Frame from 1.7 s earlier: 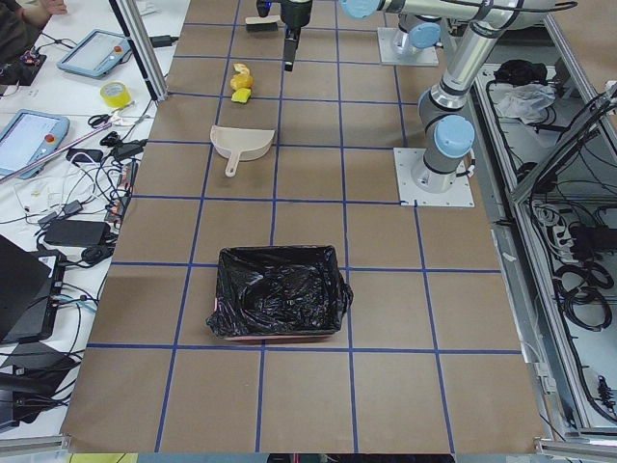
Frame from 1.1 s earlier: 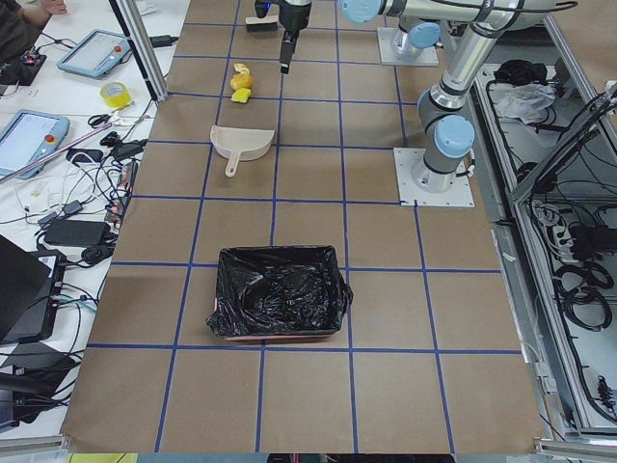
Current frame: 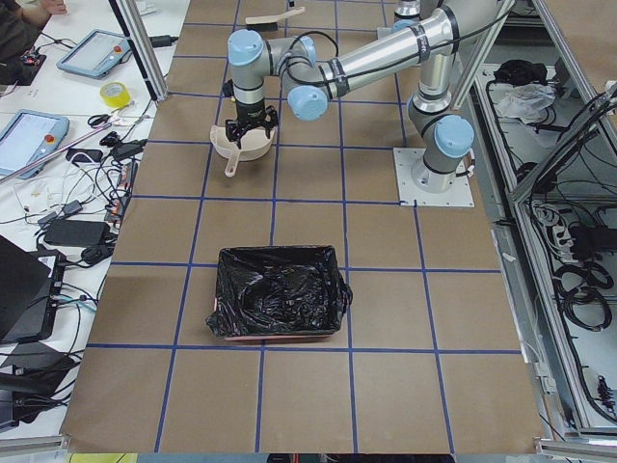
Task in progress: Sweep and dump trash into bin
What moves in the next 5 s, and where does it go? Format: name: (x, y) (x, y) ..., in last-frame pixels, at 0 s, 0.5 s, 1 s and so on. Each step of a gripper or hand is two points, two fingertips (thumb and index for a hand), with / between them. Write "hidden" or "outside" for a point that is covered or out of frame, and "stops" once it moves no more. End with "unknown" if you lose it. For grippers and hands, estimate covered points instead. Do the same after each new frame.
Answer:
hand brush with black bristles: (269, 21) (269, 21) (269, 21) (268, 20) (267, 19) (265, 21) (262, 35) (259, 48) (256, 60) (256, 66) (257, 72)
robot's left gripper: (241, 147)/(267, 137) (220, 155)/(248, 156) (213, 158)/(240, 160) (218, 162)/(243, 163) (222, 166)/(247, 167) (226, 167)/(246, 167) (231, 166)/(240, 166) (230, 165)/(239, 165) (230, 163)/(239, 163) stops
robot's right gripper: (292, 7)/outside (297, 15)/(293, 5) (298, 18)/(294, 9) (298, 18)/(295, 12) (297, 15)/(296, 12) (293, 20)/(293, 16) (288, 38)/(289, 34) (288, 53)/(289, 49) (286, 63)/(286, 58) (287, 70)/(287, 65) (287, 76)/(288, 72)

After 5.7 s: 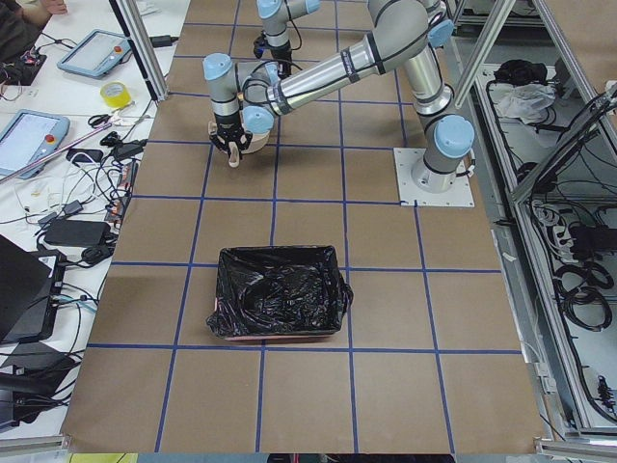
hand brush with black bristles: (258, 81) (258, 88) (259, 95) (261, 101) (263, 107) (264, 111) (265, 112) (263, 100) (261, 89) (260, 74) (261, 54)
robot's right gripper: (288, 85)/(289, 80) (287, 93)/(288, 89) (288, 99)/(289, 95) (290, 105)/(292, 101) (288, 111)/(290, 107) (292, 119)/(294, 115) (291, 120)/(293, 117) (290, 118)/(292, 115) (289, 110)/(292, 106) (287, 87)/(289, 83) (285, 55)/(287, 51)

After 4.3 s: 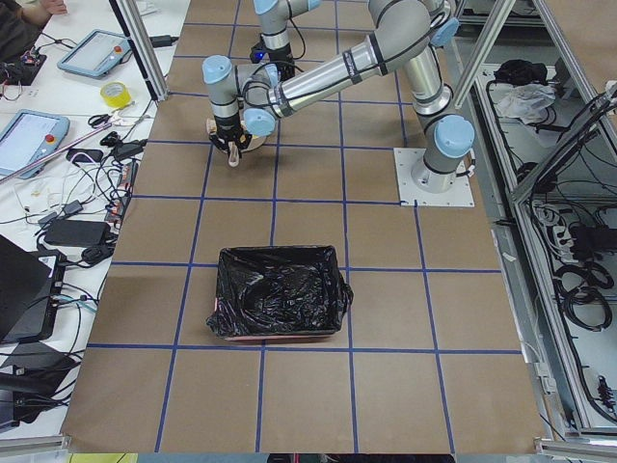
beige dustpan: (238, 136) (238, 141) (238, 147) (244, 165) (256, 195) (268, 226) (275, 253) (275, 275) (275, 297) stops
hand brush with black bristles: (260, 82) (261, 62) (261, 42) (261, 30) (261, 26) (260, 22) stops
yellow sponge piece: (254, 133) (254, 137) (254, 142) (259, 161) (270, 195) (281, 230) (286, 260) (282, 286) (279, 312) stops
orange potato-shaped lump: hidden hidden (240, 142) (244, 158) (253, 191) (262, 223) (266, 251) (265, 274) (263, 296) (263, 298) (269, 296)
pale curved croissant piece: hidden hidden hidden hidden hidden hidden (270, 226) (273, 248) (276, 270) stops
robot's left gripper: (231, 158)/(240, 157) (230, 163)/(239, 162) (230, 168)/(240, 167) (232, 186)/(242, 186) (233, 211)/(245, 212) (239, 256)/(251, 259) (233, 304)/(245, 310) (225, 324)/(235, 332) (216, 321)/(224, 331) (211, 319)/(218, 330) (217, 312)/(223, 323)
robot's right gripper: (290, 100)/(292, 96) (284, 65)/(286, 61) (289, 40)/(290, 36) (293, 22)/(294, 18) (297, 13)/(297, 10) (290, 16)/(290, 12) stops

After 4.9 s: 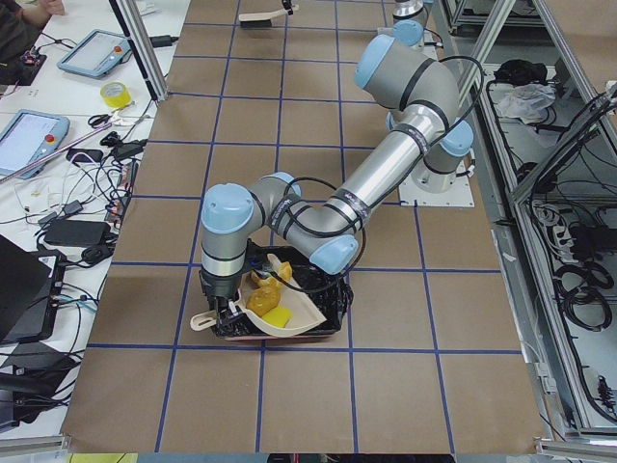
beige dustpan: (272, 301) (274, 297) (275, 294) (275, 291) (274, 289) (274, 287) (277, 284) (284, 280) (290, 277) (297, 274) (298, 269)
yellow sponge piece: (277, 316) (284, 298) (291, 279) (290, 275) (287, 274) (285, 274) (286, 274) hidden hidden hidden hidden
orange potato-shaped lump: (263, 299) (284, 289) (306, 280) (310, 281) (310, 284) (309, 287) (308, 289) hidden hidden hidden hidden
pale curved croissant piece: (273, 276) (288, 270) (303, 264) (305, 263) (303, 263) (302, 263) (302, 263) (301, 264) (301, 264) (301, 264) hidden
person's hand: (61, 5)/(64, 14) (61, 5)/(64, 14) (61, 5)/(64, 14) (61, 5)/(64, 14) (61, 5)/(64, 14) (61, 5)/(64, 14) (61, 5)/(64, 14) (62, 9)/(66, 14) (64, 14)/(69, 15) (65, 19)/(72, 15) outside
robot's left gripper: (215, 315)/(221, 325) (222, 305)/(229, 315) (226, 295)/(233, 305) (225, 291)/(231, 300) (216, 280)/(222, 290) (226, 266)/(233, 275) (233, 259)/(241, 268) (244, 254)/(252, 262) (254, 247)/(262, 254) (260, 242)/(270, 249) (265, 233)/(275, 239)
robot's right gripper: (290, 16)/(290, 12) (291, 17)/(291, 13) (292, 18)/(292, 14) (292, 18)/(292, 14) (292, 18)/(292, 13) (291, 18)/(291, 8) outside outside outside outside outside

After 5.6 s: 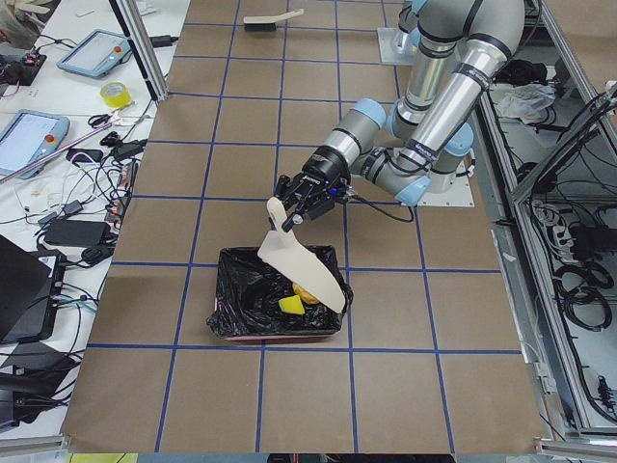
beige dustpan: (299, 263) (295, 265) (288, 251) (275, 205) (262, 158) (246, 147) (232, 143) stops
robot's left gripper: (270, 225)/(281, 231) (262, 241)/(272, 248) (241, 236)/(250, 246) (228, 191)/(238, 199) (230, 168)/(240, 172) (211, 167)/(221, 170) (199, 164)/(208, 166) (206, 162)/(214, 163) (215, 165)/(224, 165) (218, 164)/(227, 164) (215, 158)/(231, 157)

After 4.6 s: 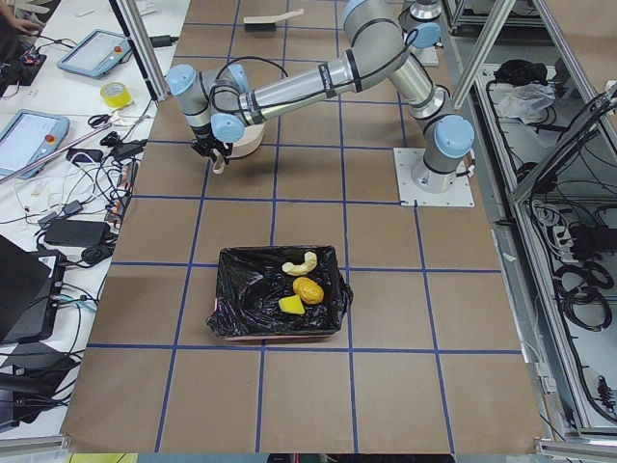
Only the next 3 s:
robot's left gripper: (218, 163)/(227, 163) (214, 156)/(231, 155) (219, 119)/(238, 116) (235, 81)/(255, 74) (261, 60)/(276, 49) (286, 57)/(298, 44) (296, 61)/(305, 48)

